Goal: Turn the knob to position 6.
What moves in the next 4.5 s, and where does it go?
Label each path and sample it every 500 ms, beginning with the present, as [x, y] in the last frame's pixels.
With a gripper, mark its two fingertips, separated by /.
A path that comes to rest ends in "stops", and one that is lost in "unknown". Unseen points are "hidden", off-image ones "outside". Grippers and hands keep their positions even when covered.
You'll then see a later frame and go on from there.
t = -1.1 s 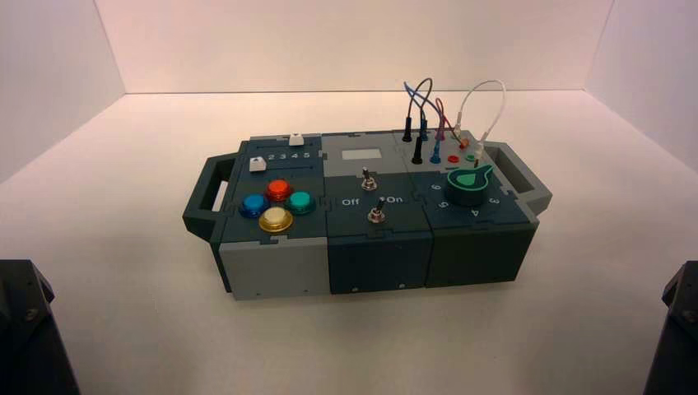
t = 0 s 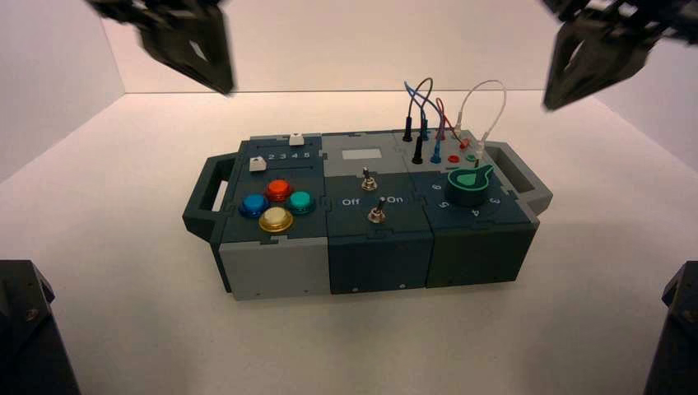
robot's left gripper: [226, 87]/[226, 87] [285, 121]/[285, 121] [291, 127]/[291, 127] stops
robot's right gripper: [560, 99]/[560, 99] [524, 167]/[525, 167] [508, 170]/[509, 170] [498, 177]/[499, 178] [492, 170]/[492, 170] [473, 168]/[473, 168] [461, 165]/[462, 165] [452, 165]/[452, 165] [444, 173]/[444, 173] [451, 162]/[451, 162]

